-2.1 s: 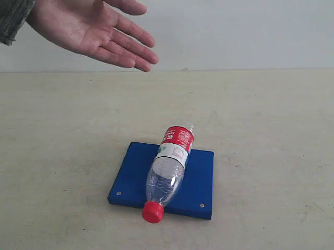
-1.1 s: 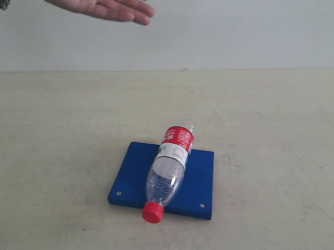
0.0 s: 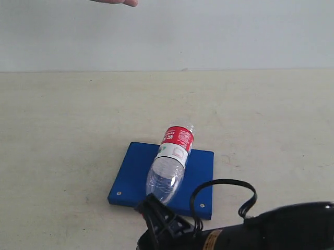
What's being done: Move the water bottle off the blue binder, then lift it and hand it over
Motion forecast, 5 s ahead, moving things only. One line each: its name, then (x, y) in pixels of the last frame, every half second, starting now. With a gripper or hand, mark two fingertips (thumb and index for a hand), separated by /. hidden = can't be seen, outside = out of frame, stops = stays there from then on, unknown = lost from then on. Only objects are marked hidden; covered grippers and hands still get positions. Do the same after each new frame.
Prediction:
clear water bottle with red cap: (170, 166) (170, 166) (170, 166) (170, 166) (173, 166) (182, 165) (203, 142) (234, 108) (262, 103) (273, 99) (272, 97)
human hand: (123, 0)/(135, 1) (125, 0)/(137, 4) (127, 0)/(139, 7) (129, 0)/(140, 16) (132, 0)/(140, 23) (136, 0)/(140, 24) (137, 0)/(142, 23) (138, 2)/(142, 25) (138, 6)/(141, 29) (133, 6)/(140, 27) (123, 2)/(139, 20)
robot's right gripper: outside/(142, 248) (121, 233)/(118, 207) (188, 215)/(166, 178) (170, 228)/(146, 194) (170, 235)/(143, 208) (165, 225)/(151, 208) (149, 165)/(153, 143) (246, 38)/(264, 31) (266, 54)/(282, 50) (259, 45)/(275, 42) (258, 54)/(276, 49)

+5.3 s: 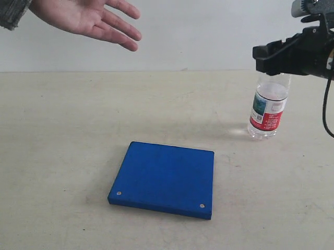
blue binder: (164, 179) (164, 179) (164, 179) (164, 179) (164, 179) (164, 179) (152, 193) (143, 204) (138, 211) (137, 214) (131, 219)
human hand: (117, 0)/(138, 16) (105, 0)/(123, 13) (104, 0)/(121, 13) (102, 0)/(119, 17) (97, 0)/(112, 15) (94, 0)/(108, 12) (93, 0)/(108, 14) (93, 0)/(107, 16) (93, 0)/(106, 17) (97, 0)/(106, 19) (99, 1)/(105, 21)
robot's left gripper: outside outside outside outside outside (13, 168)/(23, 165) (59, 200)/(67, 199) (67, 185)/(74, 183) (65, 199)/(81, 194) (72, 239)/(88, 230) (75, 238)/(91, 228)
robot's right gripper: (254, 54)/(284, 46) outside (127, 199)/(128, 198) (133, 167)/(134, 167) (153, 132)/(170, 124) (173, 135)/(184, 132) (175, 144)/(185, 142) (153, 157)/(161, 157) (151, 157)/(168, 154) (160, 168)/(176, 167) (156, 194)/(171, 194)

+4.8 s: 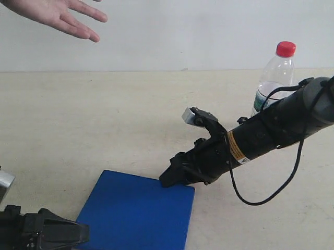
blue binder: (136, 216) (124, 225) (121, 227) (120, 216) (122, 209) (127, 208) (132, 207) (133, 207) (131, 211) (116, 228) (108, 241)
human hand: (99, 0)/(105, 19) (99, 3)/(104, 23) (99, 4)/(104, 25) (101, 2)/(107, 22) (100, 0)/(108, 18) (94, 0)/(104, 14) (87, 0)/(101, 10) (84, 0)/(100, 11) (80, 0)/(98, 14) (77, 0)/(94, 16) (76, 0)/(94, 15)
robot's left gripper: (73, 244)/(90, 233) (81, 205)/(96, 194) (90, 195)/(101, 183) (83, 175)/(92, 166) (55, 182)/(72, 179) (51, 187)/(73, 187) (49, 212)/(73, 212) (47, 243)/(71, 236) (42, 215)/(55, 208) (72, 196)/(82, 184) (63, 210)/(76, 199)
robot's right gripper: (161, 186)/(177, 185) (146, 201)/(159, 205) (116, 243)/(131, 244) (125, 248)/(125, 248) (124, 189)/(124, 189) (126, 168)/(126, 168) (139, 169)/(156, 161) (145, 162)/(162, 157) (165, 167)/(165, 167) (150, 221)/(150, 221) (137, 204)/(152, 203)

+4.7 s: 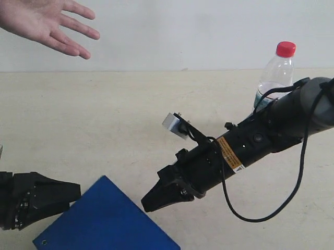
blue binder: (107, 238) (108, 243) (86, 245) (66, 247) (59, 247) (51, 248) (46, 248) (45, 248) (47, 248) (49, 248) (62, 235)
robot's left gripper: (71, 201)/(82, 190) (39, 210)/(51, 205) (40, 231)/(62, 220) (35, 237)/(59, 221) (16, 224)/(45, 210) (17, 237)/(45, 221) (26, 232)/(51, 214) (26, 230)/(52, 214) (18, 230)/(45, 216) (16, 218)/(44, 205) (13, 216)/(42, 205)
robot's right gripper: (144, 210)/(144, 210) (143, 198)/(161, 198) (133, 215)/(147, 220) outside outside outside outside outside outside outside (98, 221)/(99, 221)

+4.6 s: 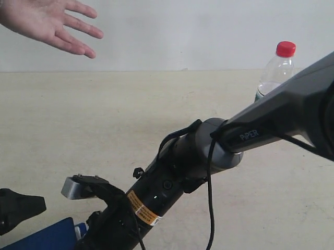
blue binder: (50, 248) (66, 232) (82, 215) (98, 199) (100, 190) (103, 181) (95, 187) (68, 205) (49, 148) (31, 116) (39, 95)
human hand: (77, 0)/(95, 15) (75, 0)/(90, 20) (73, 0)/(86, 24) (70, 0)/(81, 29) (74, 0)/(83, 31) (78, 1)/(86, 32) (94, 26)/(93, 56) (112, 57)/(106, 75) (103, 60)/(105, 85) (70, 81)/(111, 94) (67, 61)/(114, 69)
robot's left gripper: (16, 217)/(44, 204) (14, 216)/(42, 205) (26, 222)/(53, 214) (62, 202)/(72, 202) (67, 210)/(76, 211) (61, 182)/(67, 186) (48, 172)/(55, 177) (33, 171)/(41, 177) outside/(0, 101) outside outside
robot's right gripper: outside (103, 214)/(104, 214) (89, 210)/(89, 210) (93, 202)/(93, 202) (98, 219)/(104, 215) (128, 138)/(140, 138) (138, 120)/(151, 124) (153, 112)/(153, 112) (157, 100)/(157, 100) stops

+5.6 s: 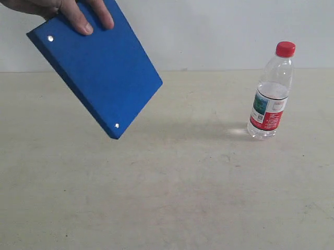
blue binder: (96, 66) (92, 76) (84, 90) (75, 80) (69, 90) (62, 98) (58, 111) (54, 111) (64, 109) (65, 115) (75, 106)
human hand: (89, 31)/(110, 26) (83, 45)/(108, 39) (76, 59)/(98, 52) (65, 53)/(83, 45) (55, 64)/(73, 53) (48, 74)/(66, 61) (43, 92)/(60, 77) (38, 90)/(55, 74) (46, 86)/(66, 71) (51, 89)/(69, 75) (64, 75)/(82, 63)

